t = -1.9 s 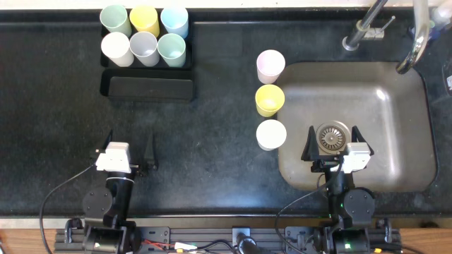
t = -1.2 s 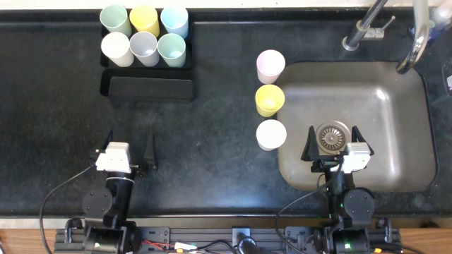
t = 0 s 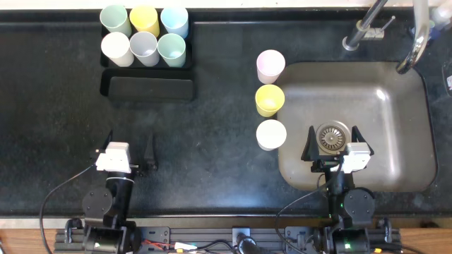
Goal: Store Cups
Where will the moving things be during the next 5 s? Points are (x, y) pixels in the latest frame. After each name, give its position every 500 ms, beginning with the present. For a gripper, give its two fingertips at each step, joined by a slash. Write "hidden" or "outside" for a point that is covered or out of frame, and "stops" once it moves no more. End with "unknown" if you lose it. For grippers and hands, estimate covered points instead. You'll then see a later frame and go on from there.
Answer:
pink cup: (270, 66) (270, 66) (270, 66) (270, 66) (270, 66) (270, 66) (270, 66) (265, 60) (201, 43) (110, 44) (113, 70)
robot's left gripper: (112, 129)/(150, 133) (124, 96)/(162, 105) (225, 34)/(262, 35) (229, 56)/(265, 51) (234, 61)/(268, 56) (235, 65)/(268, 60) (234, 68)/(267, 62) (249, 70)/(251, 69) (206, 46)/(206, 46) (86, 58)/(87, 57) (100, 85)/(101, 84)

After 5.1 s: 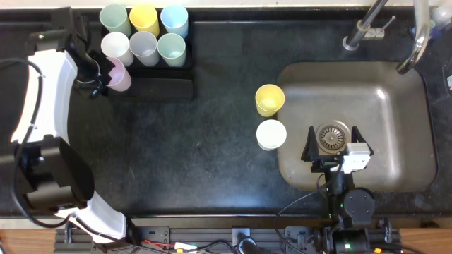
yellow cup: (270, 100) (270, 100) (270, 100) (270, 100) (270, 100) (270, 100) (267, 98) (264, 94) (236, 84) (134, 55) (137, 63)
robot's left gripper: (103, 85)/(104, 84) (106, 90)/(106, 90) (103, 90)/(103, 89) (104, 90)/(105, 89) (96, 104)/(115, 77) (99, 78)/(124, 49) (231, 101)/(267, 96) (243, 108)/(261, 105) (239, 89)/(239, 89) (115, 69)/(116, 69) (126, 75)/(127, 74)

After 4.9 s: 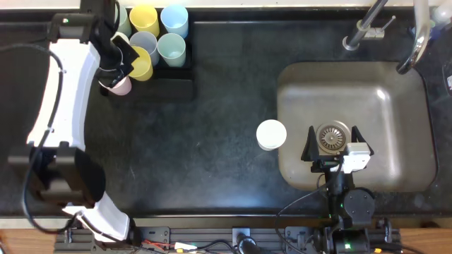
yellow cup: (136, 63) (139, 65) (141, 67) (141, 71) (142, 74) (143, 77) stops
robot's left gripper: (125, 73)/(125, 72) (131, 76)/(131, 76) (131, 77)/(131, 77) (131, 85)/(131, 85) (131, 84)/(131, 84) (133, 85)/(133, 85) (132, 91)/(139, 84) (112, 92)/(137, 65) (97, 149)/(125, 125) (111, 126)/(150, 130) (114, 129)/(153, 133)

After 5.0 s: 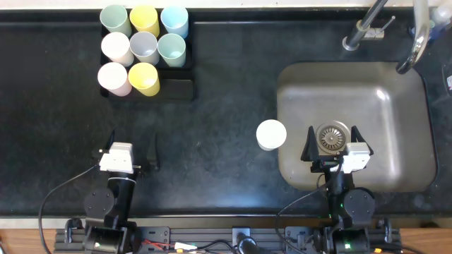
white cup: (271, 135) (271, 135) (271, 135) (271, 135) (271, 135) (271, 135) (271, 135) (271, 135) (271, 132) (217, 88) (174, 68)
robot's right gripper: (313, 128)/(354, 128) (314, 128)/(354, 128) (314, 128)/(354, 128) (315, 127)/(356, 127) (320, 114)/(366, 111) (286, 125)/(322, 107) (280, 137)/(308, 116) (278, 135)/(305, 115) (287, 125)/(287, 125) (259, 66)/(259, 66) (182, 68)/(182, 68)

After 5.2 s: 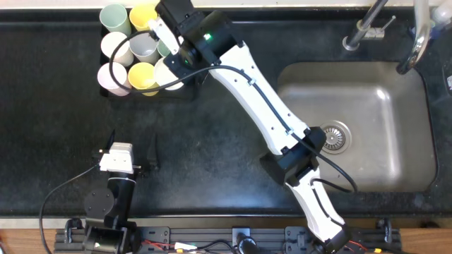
white cup: (170, 73) (177, 78) (179, 81) (179, 83) (181, 85) (179, 84) stops
robot's right gripper: (185, 65)/(185, 65) (194, 70)/(194, 70) (193, 72)/(193, 72) (194, 74)/(194, 74) (195, 76)/(195, 76) (196, 78)/(196, 78) (183, 88)/(205, 63) (187, 64)/(212, 39) (311, 26)/(361, 18) (337, 59)/(384, 65) (328, 106)/(373, 108)

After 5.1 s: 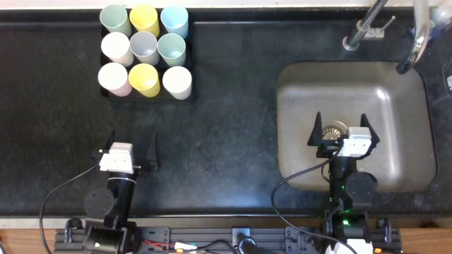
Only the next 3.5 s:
robot's right gripper: (323, 113)/(364, 114) (310, 134)/(347, 133) (306, 136)/(343, 134) (317, 129)/(358, 129) (320, 128)/(362, 128) stops

